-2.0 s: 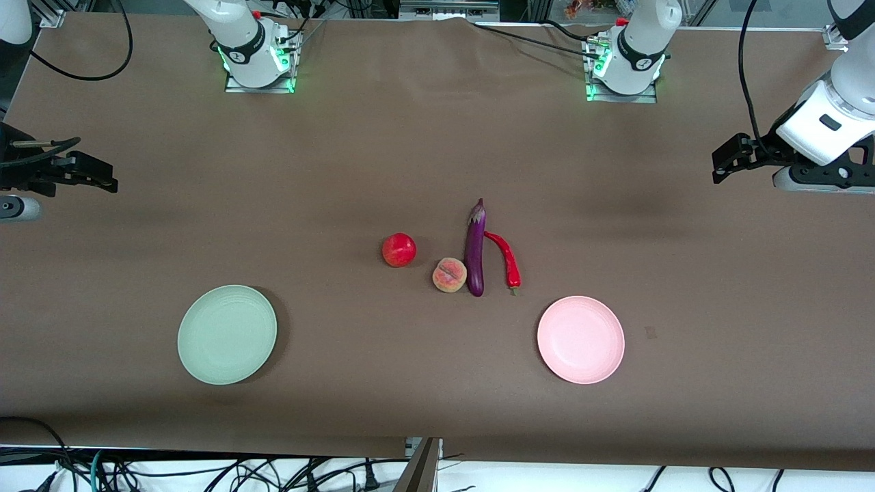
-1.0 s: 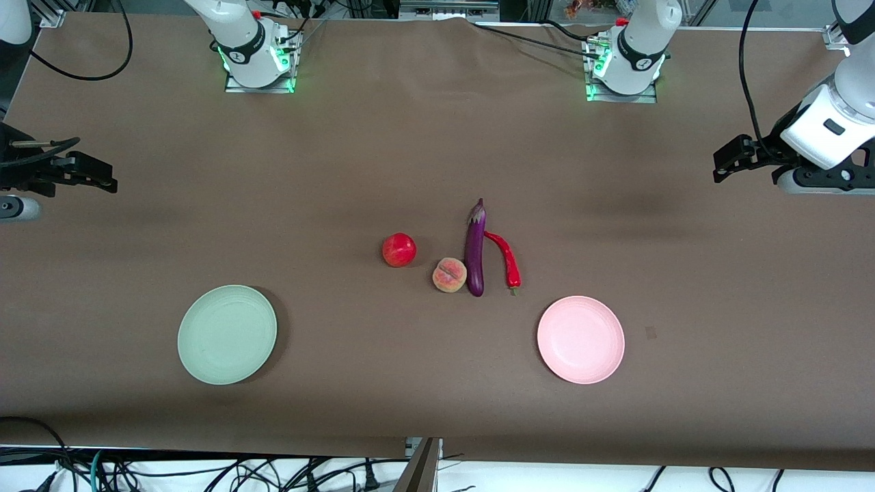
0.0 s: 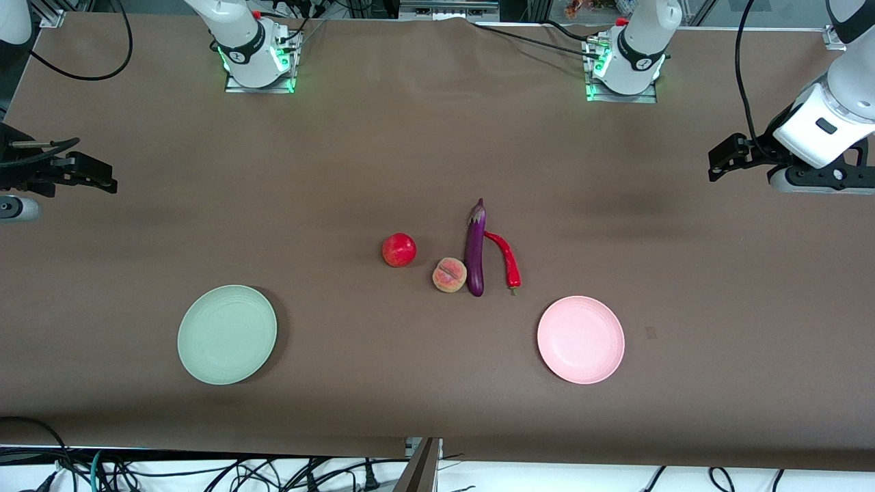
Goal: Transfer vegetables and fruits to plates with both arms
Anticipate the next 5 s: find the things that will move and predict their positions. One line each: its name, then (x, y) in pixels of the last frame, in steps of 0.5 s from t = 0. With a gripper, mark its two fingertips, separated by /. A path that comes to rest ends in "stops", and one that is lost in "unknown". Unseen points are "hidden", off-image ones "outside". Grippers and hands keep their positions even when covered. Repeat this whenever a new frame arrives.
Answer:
red pomegranate: (399, 250) (399, 250) (399, 250) (399, 250) (399, 250) (399, 250) (399, 250) (400, 250) (402, 248) (372, 257) (311, 276)
red chili pepper: (507, 258) (507, 258) (507, 258) (507, 258) (507, 258) (507, 258) (509, 258) (531, 260) (590, 272) (615, 290) (608, 313)
robot's left gripper: (710, 178)/(765, 179) (709, 175)/(763, 177) (649, 184)/(696, 189) (573, 237)/(614, 232) (508, 259)/(543, 251) (502, 265)/(534, 260) (510, 266)/(526, 264) (526, 264)/(535, 263) (591, 281)/(601, 281) (618, 320)/(629, 322) (606, 340)/(616, 343)
robot's right gripper: (55, 192)/(112, 188) (59, 197)/(115, 193) (90, 212)/(141, 207) (142, 240)/(188, 234) (237, 263)/(279, 263) (312, 262)/(352, 262) (364, 259)/(401, 262) (381, 258)/(417, 261) (384, 255)/(419, 258) (386, 258)/(416, 257) (341, 277)/(373, 273)

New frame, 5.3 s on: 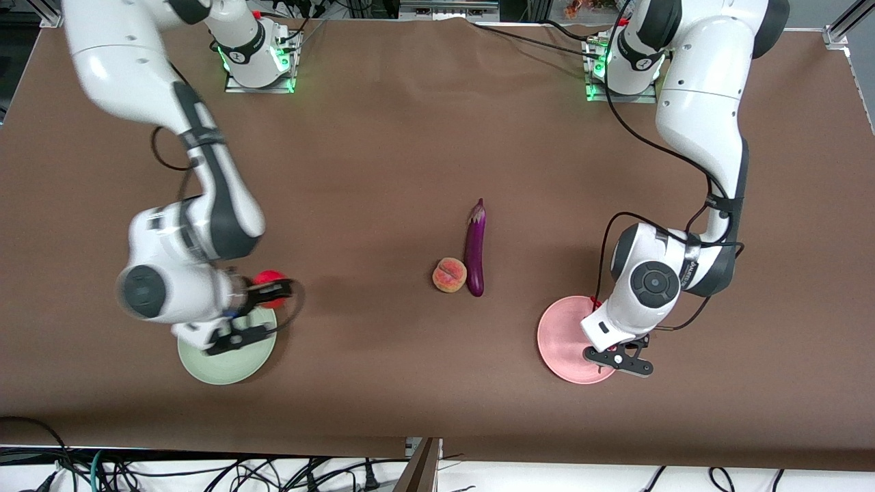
red pomegranate: (269, 288) (213, 308) (207, 319) (206, 314) hidden (205, 312) stops
purple eggplant: (476, 250) (476, 250) (476, 250) (476, 250) (476, 250) (476, 250) (502, 253) (530, 286) (558, 318) (566, 329) (563, 328)
robot's left gripper: (601, 341)/(611, 344) (592, 342)/(622, 350) (562, 314)/(603, 319) (489, 255)/(527, 264) (457, 221)/(490, 233) (466, 234)/(485, 241) (495, 236)/(509, 239) (553, 262)/(568, 263) (554, 305)/(569, 307) (555, 313)/(575, 316) (560, 318)/(600, 322)
robot's right gripper: (257, 303)/(289, 293) (188, 324)/(220, 312) (194, 334)/(225, 323) (188, 345)/(227, 331) (241, 325)/(278, 321) (298, 304)/(333, 304) (365, 296)/(399, 301) (422, 276)/(456, 281) (430, 270)/(465, 272) (436, 266)/(470, 266) (441, 270)/(467, 270)

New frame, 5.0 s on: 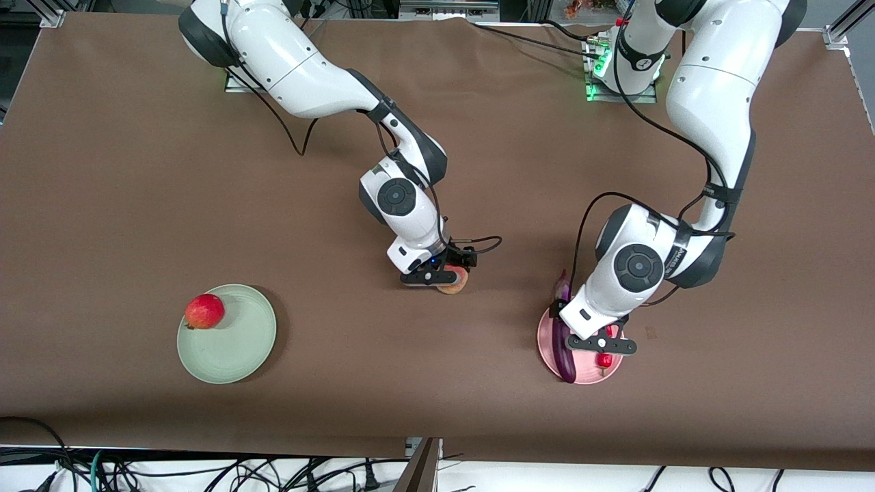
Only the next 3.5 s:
peach: (451, 277) (400, 305) (347, 314) (293, 319) (242, 324) stops
robot's left gripper: (560, 318)/(599, 322) (580, 311)/(623, 313) (631, 255)/(682, 261) (710, 192)/(768, 195) (704, 180)/(760, 180) (702, 181)/(757, 182) (713, 183)/(767, 182) (709, 183)/(763, 182)
robot's right gripper: (441, 270)/(467, 270) (392, 293)/(421, 293) (265, 322)/(294, 320) (234, 317)/(261, 313) (220, 319)/(257, 315) (155, 283)/(203, 275) (118, 207)/(174, 199) (92, 152)/(150, 148)

